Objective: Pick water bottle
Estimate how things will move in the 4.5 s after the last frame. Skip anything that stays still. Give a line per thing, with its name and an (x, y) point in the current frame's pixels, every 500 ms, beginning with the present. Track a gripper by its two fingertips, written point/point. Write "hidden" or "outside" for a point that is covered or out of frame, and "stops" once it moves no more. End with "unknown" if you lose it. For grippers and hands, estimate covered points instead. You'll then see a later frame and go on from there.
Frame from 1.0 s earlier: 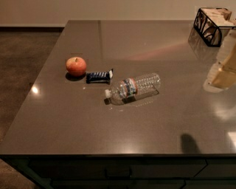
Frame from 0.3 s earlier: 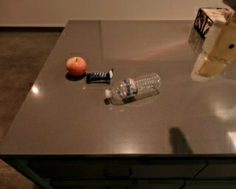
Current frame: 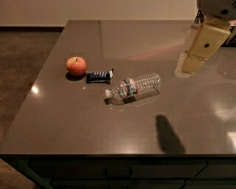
clear plastic water bottle: (134, 87) (134, 87) (134, 87) (134, 87) (134, 87) (134, 87) (133, 87) (133, 86) (133, 86) (133, 56)
robot gripper: (181, 75)/(192, 0) (168, 84)/(157, 16) (162, 91)/(147, 38) (158, 94)/(144, 48) (154, 97)/(142, 58) (150, 98)/(141, 68) (146, 94)/(141, 78) (146, 93)/(142, 78) (147, 92)/(142, 77) (150, 67)/(144, 51)

